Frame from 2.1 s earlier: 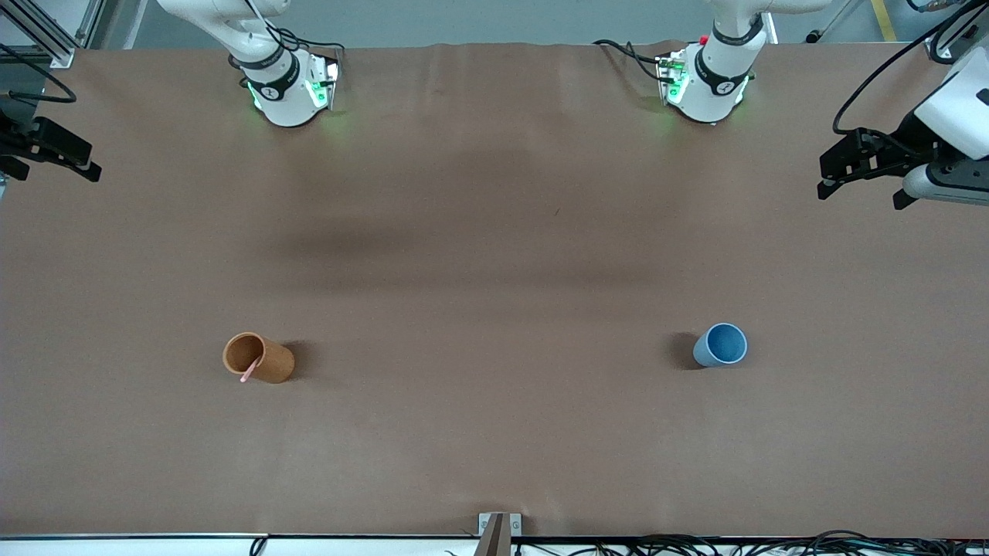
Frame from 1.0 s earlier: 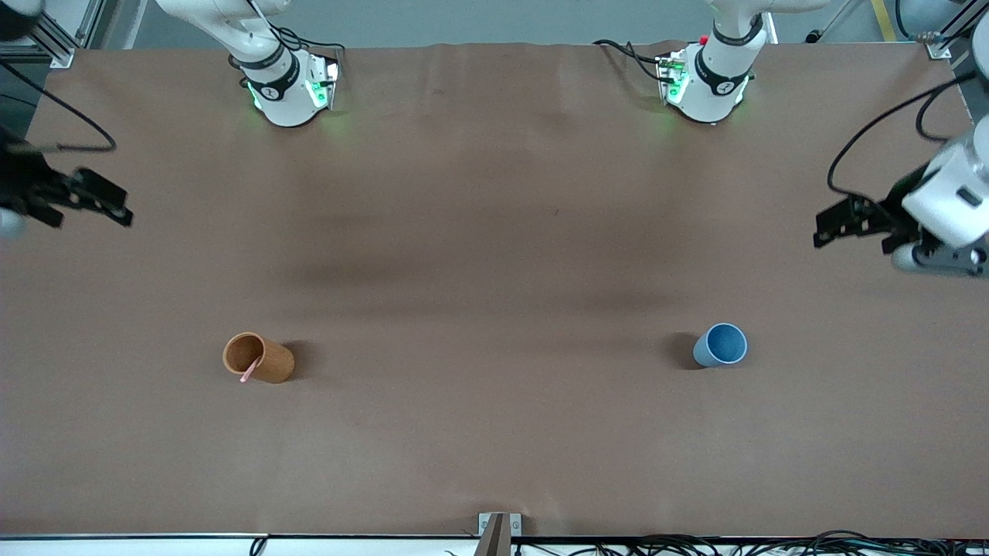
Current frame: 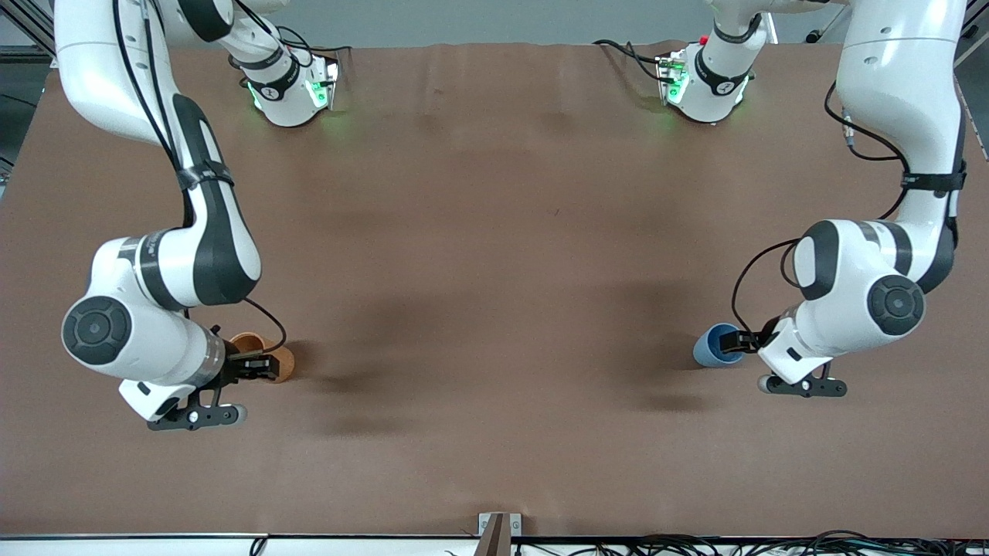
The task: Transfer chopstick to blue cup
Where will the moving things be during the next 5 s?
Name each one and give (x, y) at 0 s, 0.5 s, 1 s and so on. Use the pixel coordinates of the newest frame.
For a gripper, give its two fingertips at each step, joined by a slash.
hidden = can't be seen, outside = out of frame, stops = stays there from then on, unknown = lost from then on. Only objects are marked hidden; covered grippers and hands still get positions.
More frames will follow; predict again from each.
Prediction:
pink chopstick: hidden hidden hidden hidden hidden (260, 356) (199, 300) (164, 218) (159, 207) (283, 223) (428, 241)
blue cup: (720, 346) (720, 346) (712, 345) (694, 341) (563, 295) (525, 289) stops
robot's left gripper: (725, 350)/(770, 353) (719, 350)/(751, 352) (732, 351)/(735, 351) (705, 342)/(707, 342) (576, 292)/(578, 292) (539, 284)/(541, 284) (530, 287)/(543, 283) (560, 303)/(603, 291) (736, 297)/(793, 296) (801, 252)/(868, 257) (810, 240)/(878, 247)
robot's right gripper: (236, 377)/(271, 374) (242, 376)/(264, 375) (238, 376)/(256, 376) (240, 376)/(257, 376) (241, 378)/(249, 378) (225, 375)/(231, 376) (161, 308)/(168, 308) (112, 203)/(120, 204) (102, 195)/(109, 196) (204, 218)/(211, 218) (411, 224)/(418, 224)

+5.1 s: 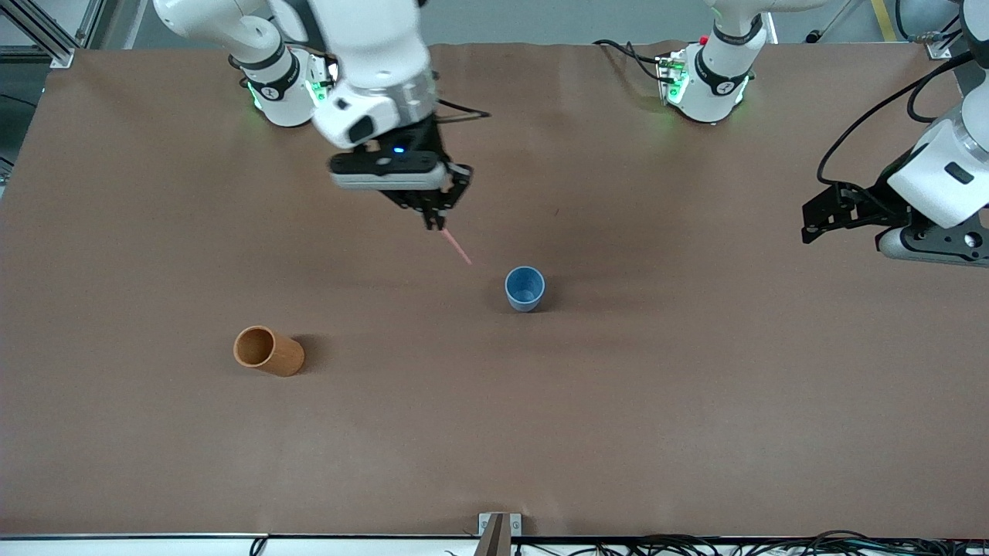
pink chopstick: (456, 244) (512, 258) (515, 272) (523, 276) (528, 285) (533, 294) stops
robot's left gripper: (806, 237)/(874, 245) (814, 214)/(883, 221) (813, 212)/(881, 219) (815, 205)/(884, 212) (832, 191)/(901, 201) (829, 188)/(895, 200) (836, 189)/(903, 200) (840, 189)/(907, 200) (848, 199)/(920, 209) stops
robot's right gripper: (436, 227)/(442, 227) (506, 244)/(512, 244) (510, 253)/(516, 252) (521, 256)/(527, 256) (525, 264)/(533, 263) (489, 273)/(535, 271) (366, 276)/(426, 276) (178, 238)/(240, 243) (50, 212)/(114, 220) (36, 154)/(104, 160) (35, 150)/(102, 155)

